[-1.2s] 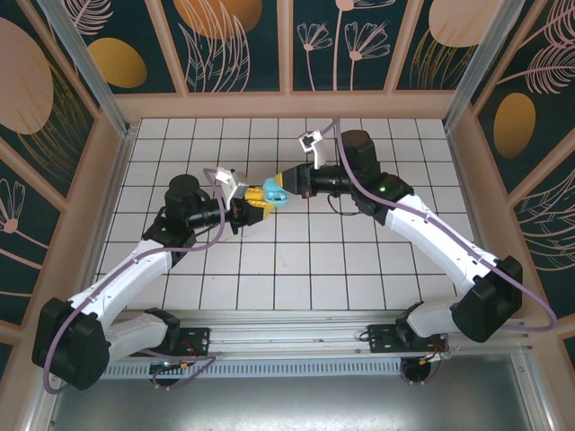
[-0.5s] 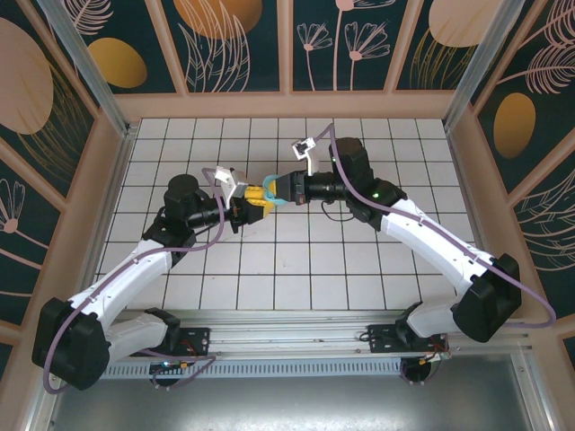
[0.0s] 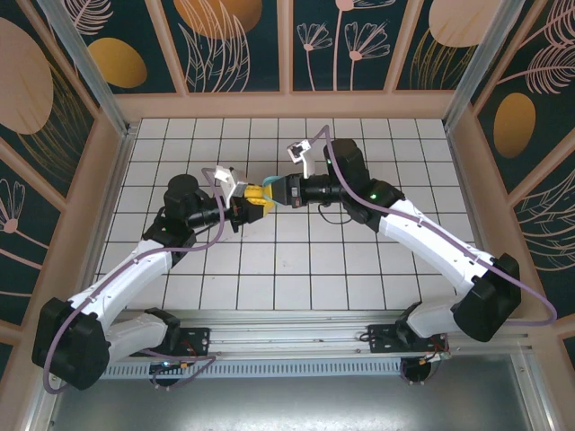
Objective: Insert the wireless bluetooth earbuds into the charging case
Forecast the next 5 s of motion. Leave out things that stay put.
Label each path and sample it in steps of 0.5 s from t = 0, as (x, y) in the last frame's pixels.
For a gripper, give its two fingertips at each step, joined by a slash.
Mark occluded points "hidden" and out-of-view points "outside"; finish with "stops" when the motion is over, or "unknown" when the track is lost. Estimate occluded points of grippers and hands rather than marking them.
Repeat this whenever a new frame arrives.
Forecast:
robot's right gripper: (267, 191)/(269, 190) (267, 190)/(270, 190) (264, 190)/(270, 190) (260, 187)/(269, 187) (262, 183)/(272, 183) (260, 185)/(270, 185) (260, 187)/(270, 187) (261, 185)/(271, 185) (264, 186)/(273, 186) (275, 167)/(283, 167) (280, 175)/(287, 175)

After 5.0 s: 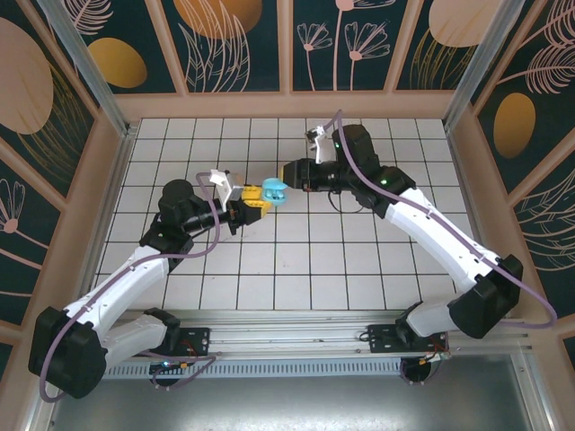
blue earbud charging case: (274, 191) (276, 191) (277, 185) (280, 186) (281, 183) (284, 190) (288, 202) stops
robot's left gripper: (266, 195)/(269, 201) (267, 191)/(270, 198) (269, 185)/(272, 192) (271, 186)/(273, 193) (270, 185)/(273, 192) (244, 178)/(265, 203) (229, 182)/(255, 203) (222, 184)/(250, 202) (178, 191)/(213, 193) (153, 207)/(187, 201) (149, 203)/(181, 196)
robot's right gripper: (280, 175)/(287, 176) (293, 185)/(304, 187) (290, 181)/(297, 188) (289, 179)/(296, 187) (273, 184)/(275, 188) (287, 178)/(290, 181) (278, 203)/(283, 206) (282, 198)/(294, 202) (326, 182)/(347, 186) (379, 197)/(408, 203) (392, 196)/(422, 202)

